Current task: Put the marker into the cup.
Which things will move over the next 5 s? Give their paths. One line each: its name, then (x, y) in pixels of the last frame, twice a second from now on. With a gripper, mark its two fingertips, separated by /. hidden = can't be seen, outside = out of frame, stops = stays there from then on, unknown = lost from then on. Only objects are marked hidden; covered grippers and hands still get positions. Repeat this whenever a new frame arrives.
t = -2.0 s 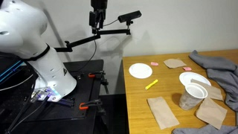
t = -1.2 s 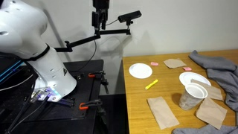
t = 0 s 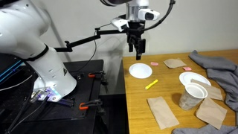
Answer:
yellow marker: (151, 85) (151, 85) (151, 85) (151, 85) (151, 85) (151, 85) (151, 85) (151, 85) (152, 85) (152, 84) (155, 79)
gripper: (138, 59)/(131, 52) (151, 67)/(141, 60) (154, 73)/(143, 66) (154, 73)/(143, 66) (155, 76)/(144, 69) (157, 81)/(146, 74) (158, 84)/(148, 77) (158, 85)/(147, 79) (156, 85)/(150, 82) (154, 84)/(151, 83) (158, 80)/(156, 78)

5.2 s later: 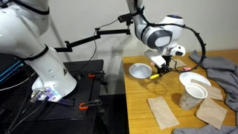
yellow marker: (157, 75) (165, 62) (171, 52) (173, 49) (178, 52) (188, 55) (196, 57) (203, 58) (205, 59) (208, 60) (212, 62)
gripper: (161, 76)/(159, 74) (169, 63)/(166, 62) (176, 52)/(174, 51) (176, 51)/(173, 49) (181, 54)/(178, 52) (192, 57)/(189, 56) (199, 59)/(198, 58) (205, 59)/(206, 59) (205, 59)/(208, 59) (209, 63)/(213, 64) (215, 65)/(219, 65)

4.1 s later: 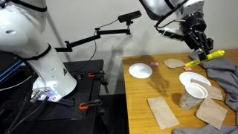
yellow marker: (205, 59) (209, 61) (213, 62) (214, 66) (208, 72) (203, 78) (198, 86) (194, 94) (190, 101) stops
gripper: (204, 60)/(208, 60) (212, 64)/(216, 65) (215, 65)/(219, 65) (217, 65)/(221, 65) (211, 72)/(215, 71) (202, 79)/(206, 78) (198, 85)/(201, 84) (196, 88)/(199, 87) (194, 88)/(202, 87) (191, 83)/(208, 81) (197, 65)/(218, 65)

